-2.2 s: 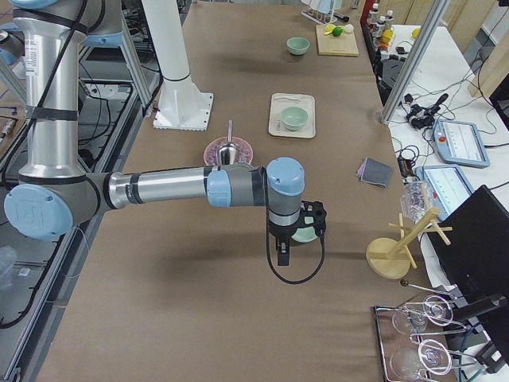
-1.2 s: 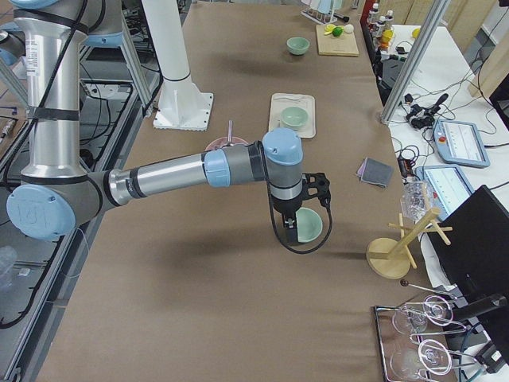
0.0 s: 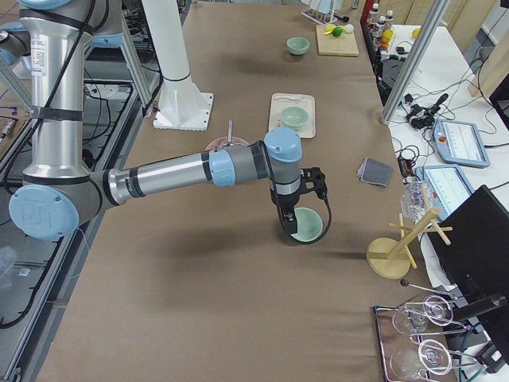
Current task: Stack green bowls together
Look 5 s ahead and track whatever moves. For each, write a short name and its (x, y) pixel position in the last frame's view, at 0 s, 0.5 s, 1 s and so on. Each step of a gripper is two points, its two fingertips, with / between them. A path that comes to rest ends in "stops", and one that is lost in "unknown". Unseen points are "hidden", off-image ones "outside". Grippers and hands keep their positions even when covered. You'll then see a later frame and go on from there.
robot's left gripper: outside (293, 2)/(290, 8) (292, 20)/(292, 26) (299, 29)/(300, 36) (300, 34)/(300, 41) (298, 35)/(298, 42) (298, 37)/(297, 42) (298, 41)/(298, 41) (298, 40)/(298, 40) (300, 35)/(300, 35) (298, 42)/(298, 42)
robot's right gripper: (283, 207)/(290, 232) (287, 198)/(293, 221) (289, 193)/(292, 216) stops

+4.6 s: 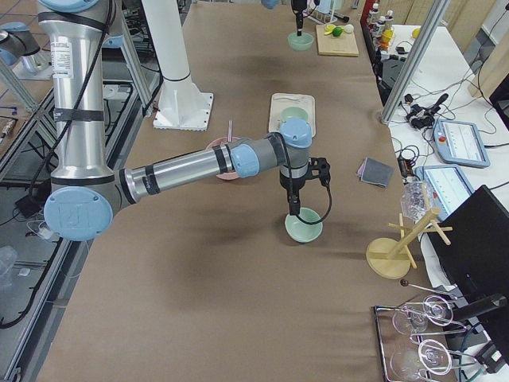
green bowl: (301, 41) (297, 56) (295, 73) (295, 90) (297, 103) (297, 111) (297, 113) stops
robot's left gripper: (299, 36)/(299, 36) (297, 45)/(297, 46) (290, 66)/(290, 66) (292, 83)/(292, 84) (292, 100)/(293, 100) (293, 103)/(293, 103) (293, 105)/(293, 105) stops

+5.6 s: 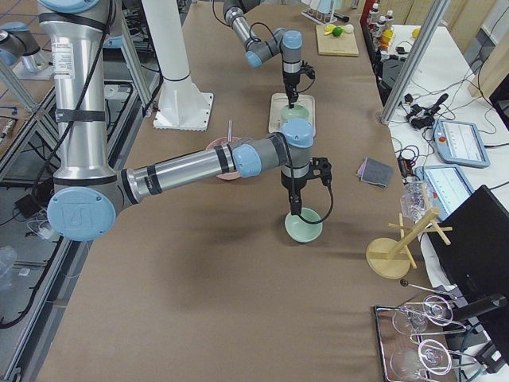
green bowl: (304, 225) (304, 225) (304, 225) (304, 225) (304, 225) (304, 225) (304, 225) (305, 225) (309, 212) (316, 181) (324, 149)
robot's left gripper: (291, 107)/(291, 108) (290, 98)/(294, 105) (288, 77)/(292, 84) (294, 43)/(294, 51) (301, 10)/(297, 17) outside/(293, 5) stops
robot's right gripper: (291, 191)/(294, 213) (291, 191)/(295, 213) (292, 197)/(295, 219) (295, 211)/(299, 233) (307, 225)/(309, 248) (308, 230)/(310, 251) (306, 235)/(307, 255) (305, 236)/(306, 251) (308, 236)/(308, 238) (318, 208)/(318, 210) (325, 166)/(325, 167)

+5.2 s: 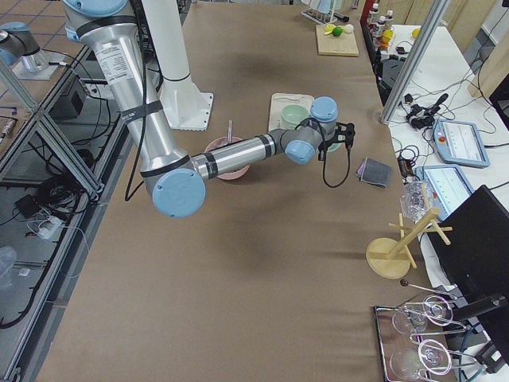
green bowl: (326, 138) (318, 120) (311, 109) (305, 108) (300, 107) (298, 108) (297, 110) (295, 112) stops
robot's right gripper: (323, 154)/(323, 155) (316, 131)/(315, 132) (305, 119)/(305, 120) (299, 116)/(299, 117) (298, 116)/(297, 117) (295, 119)/(294, 119) (293, 121)/(293, 122) stops

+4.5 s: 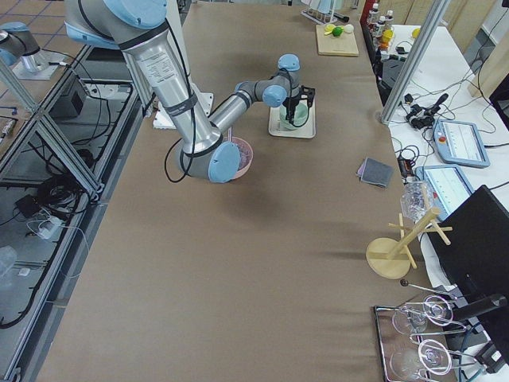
robot's left gripper: (294, 0)/(290, 6) (294, 0)/(290, 6) (294, 0)/(290, 6) (294, 0)/(290, 6) (294, 0)/(290, 6) (294, 0)/(290, 6) (294, 0)/(290, 6) (294, 0)/(290, 6) outside/(289, 3) outside outside
robot's right gripper: (292, 123)/(291, 123) (292, 122)/(291, 123) (292, 121)/(292, 121) (293, 121)/(293, 121) (293, 121)/(293, 121) (295, 120)/(294, 124) (296, 114)/(294, 127) (298, 118)/(297, 131) (309, 127)/(312, 142) (321, 154)/(328, 171) (318, 198)/(327, 220)

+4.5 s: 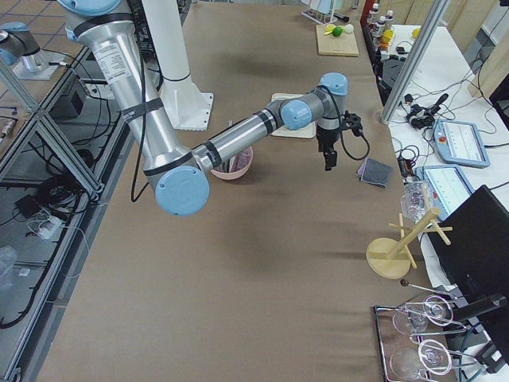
robot's right gripper: (321, 153)/(328, 170) (318, 197)/(327, 218) (293, 240)/(297, 266) (285, 245)/(287, 273) (285, 238)/(288, 265) stops

